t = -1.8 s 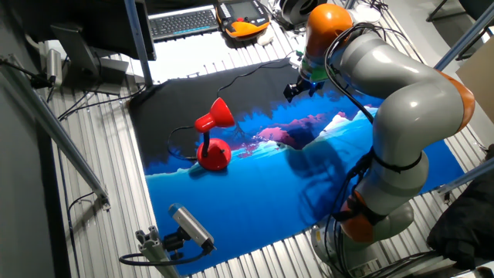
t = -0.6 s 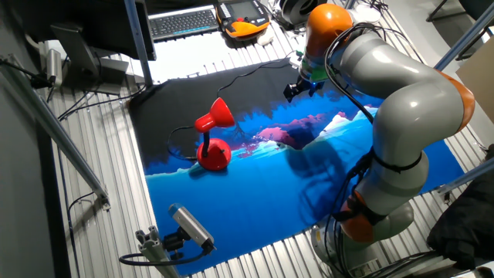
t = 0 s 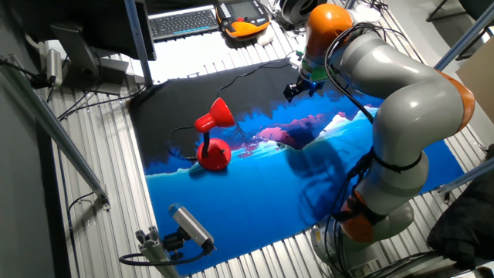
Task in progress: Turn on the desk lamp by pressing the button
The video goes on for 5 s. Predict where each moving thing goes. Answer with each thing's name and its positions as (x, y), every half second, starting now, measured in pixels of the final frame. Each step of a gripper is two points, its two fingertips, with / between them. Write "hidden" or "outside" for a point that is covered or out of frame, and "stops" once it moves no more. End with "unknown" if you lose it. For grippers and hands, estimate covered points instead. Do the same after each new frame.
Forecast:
gripper: (288, 100)/(308, 95) (288, 100)/(308, 95) (291, 100)/(305, 97) (295, 100)/(301, 99) stops

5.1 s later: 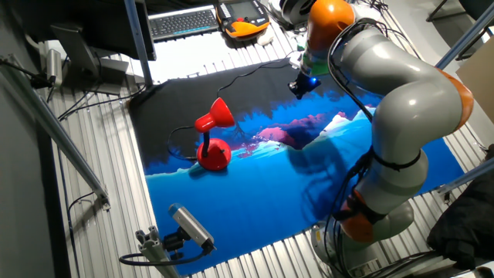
gripper: (297, 97)/(297, 97) (298, 97)/(298, 97) (291, 100)/(291, 100) (280, 108)/(280, 108) (271, 115)/(271, 115) (271, 115)/(271, 115) (271, 115)/(271, 115) (271, 115)/(271, 115) (262, 117)/(262, 117) (253, 124)/(253, 124) (248, 127)/(248, 127)

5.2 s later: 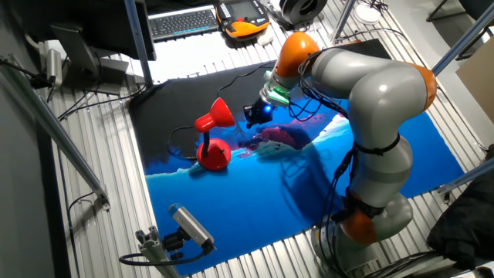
gripper: (248, 126)/(248, 126) (248, 126)/(248, 126) (248, 127)/(248, 127) (248, 127)/(248, 127) (244, 129)/(244, 129) (241, 134)/(241, 134) (238, 139)/(238, 139) (235, 143)/(235, 143) (232, 146)/(232, 146) (229, 149)/(229, 149) (227, 150)/(227, 150)

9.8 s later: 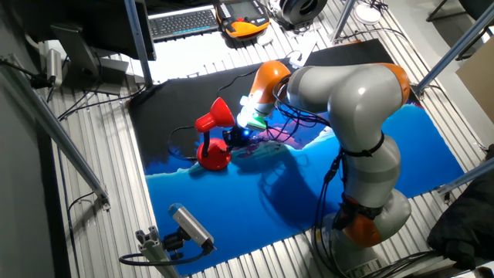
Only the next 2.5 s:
gripper: (228, 149)/(228, 149) (234, 146)/(234, 146) (243, 140)/(243, 140) (250, 133)/(250, 133) (256, 127)/(256, 127) (263, 123)/(263, 123)

